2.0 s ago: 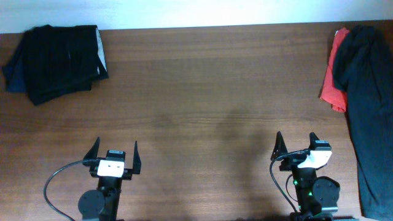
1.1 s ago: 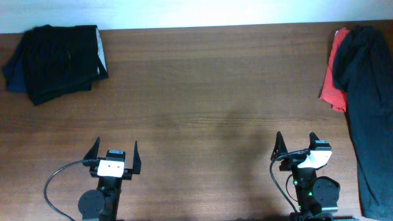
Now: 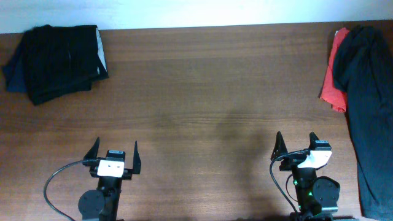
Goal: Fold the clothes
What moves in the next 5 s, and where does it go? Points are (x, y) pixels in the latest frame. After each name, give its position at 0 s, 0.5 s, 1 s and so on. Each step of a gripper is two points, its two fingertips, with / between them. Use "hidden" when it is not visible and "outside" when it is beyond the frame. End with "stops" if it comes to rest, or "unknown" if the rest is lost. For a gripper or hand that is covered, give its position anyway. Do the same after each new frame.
dark green T-shirt with white letters: (372, 114) (372, 114) (372, 114) (372, 114) (369, 113) (352, 111) (335, 109) (304, 110) (251, 117) (219, 122) (219, 122)
robot's right gripper: (280, 133)/(311, 133) (275, 132)/(299, 133) (304, 108)/(335, 115) (350, 49)/(385, 63) (351, 62)/(378, 70) (344, 71)/(355, 75) (370, 39)/(370, 39) (187, 70)/(187, 70) (247, 52)/(275, 52) (287, 70)/(308, 80) (283, 85)/(300, 92)

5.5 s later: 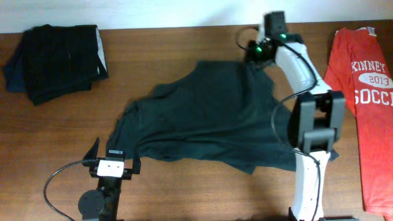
dark green T-shirt with white letters: (219, 123) (215, 122) (215, 122) (215, 122) (215, 122) (215, 122) (215, 123) (221, 126) (221, 126) (216, 121) (207, 114)
robot's left gripper: (99, 139)/(134, 142) (103, 137)/(138, 142) (113, 101)/(145, 116) (105, 108)/(133, 110) (107, 110)/(134, 111) (107, 110)/(134, 111) (107, 111)/(134, 111) (127, 124)/(150, 121) (126, 117)/(149, 115) (148, 120)/(149, 120) (114, 97)/(114, 97)
robot's right gripper: (248, 54)/(249, 54) (237, 37)/(265, 43) (262, 55)/(297, 61) (244, 144)/(277, 146) (241, 173)/(259, 177) (245, 172)/(255, 175) (266, 167)/(266, 167) (320, 152)/(320, 152) (320, 151)/(320, 151) (320, 150)/(320, 150) (319, 136)/(320, 136)

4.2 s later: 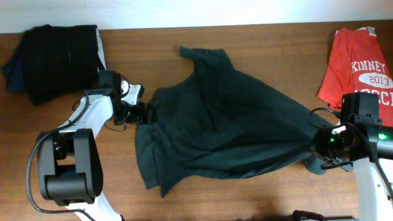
dark green T-shirt with white letters: (221, 126) (213, 118) (205, 107) (203, 80) (193, 67) (198, 78) (210, 93) (210, 100) (206, 101) (204, 93) (204, 90)
robot's left gripper: (134, 119)/(157, 119) (139, 116)/(139, 116) (107, 86)/(107, 86) (106, 41)/(106, 41) outside (121, 78)/(121, 78) (135, 101)/(135, 101) (125, 139)/(125, 139) (128, 118)/(128, 118) (127, 89)/(127, 89) (127, 78)/(127, 78)
robot's right gripper: (320, 151)/(320, 151) (317, 149)/(317, 149) (330, 112)/(331, 112) (307, 34)/(307, 34) outside (317, 81)/(318, 81) (339, 99)/(340, 99) (338, 130)/(339, 130) (331, 113)/(331, 113) (322, 100)/(322, 100) (322, 84)/(323, 84)

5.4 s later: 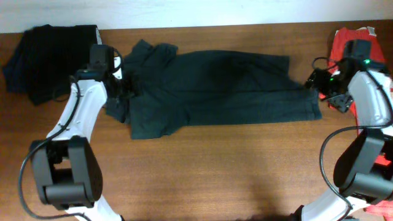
dark green T-shirt with white letters: (204, 90) (204, 90) (204, 90) (204, 89) (204, 88) (204, 88) (194, 96) (183, 104) (179, 108) stops
robot's left gripper: (112, 96)/(139, 90) (129, 131)/(154, 125) (134, 134)/(145, 131) (146, 92)/(146, 92) (125, 63)/(149, 56) (129, 102)/(155, 97) (141, 110)/(141, 110) (121, 128)/(121, 128) (92, 140)/(119, 133) (91, 138)/(121, 130) (91, 137)/(121, 130)
robot's right gripper: (309, 87)/(333, 104) (296, 94)/(320, 110) (295, 95)/(320, 111) (295, 95)/(320, 111) (293, 102)/(318, 117) (292, 103)/(317, 118) (291, 105)/(316, 121) (297, 105)/(323, 120) (286, 96)/(311, 110) (280, 101)/(297, 110) (280, 106)/(293, 112)

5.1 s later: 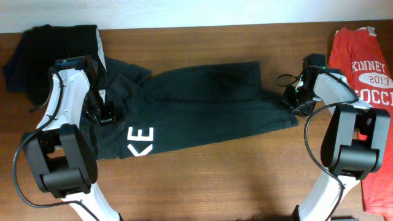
dark green T-shirt with white letters: (177, 110) (177, 110) (177, 110) (177, 110) (178, 109) (179, 108) (180, 108) (183, 111) (186, 114) (182, 118) (182, 118)
robot's left gripper: (91, 137)/(121, 129) (91, 137)/(121, 129) (91, 137)/(121, 129) (91, 137)/(121, 129) (91, 136)/(121, 129) (91, 133)/(121, 125) (106, 119)/(121, 114) (130, 141)/(133, 140) (129, 147)/(129, 147) (119, 142)/(129, 137) (84, 70)/(114, 62)
robot's right gripper: (281, 107)/(292, 112) (283, 106)/(296, 111) (286, 108)/(297, 112) (287, 106)/(294, 109) (291, 108)/(291, 108) (288, 63)/(304, 70) (283, 90)/(291, 93) (277, 107)/(280, 109) (295, 130)/(295, 130) (321, 124)/(325, 127) (308, 91)/(335, 108)

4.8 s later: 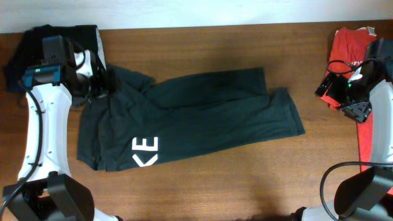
dark green T-shirt with white letters: (182, 118) (182, 118) (182, 118) (184, 119) (201, 126) stops
robot's left gripper: (92, 94)/(120, 83) (101, 83)/(127, 78) (103, 95)/(129, 88) (104, 100)/(130, 93) (110, 90)/(135, 83) (116, 44)/(143, 45) (118, 80)/(142, 80) (130, 83)/(131, 83) stops
robot's right gripper: (317, 94)/(344, 112) (285, 81)/(308, 89) (269, 106)/(269, 106) (278, 130)/(278, 130) (304, 147)/(306, 148) (289, 138)/(315, 155) (289, 139)/(315, 155) (292, 133)/(318, 149) (290, 75)/(317, 85) (277, 87)/(300, 93) (284, 92)/(288, 94)

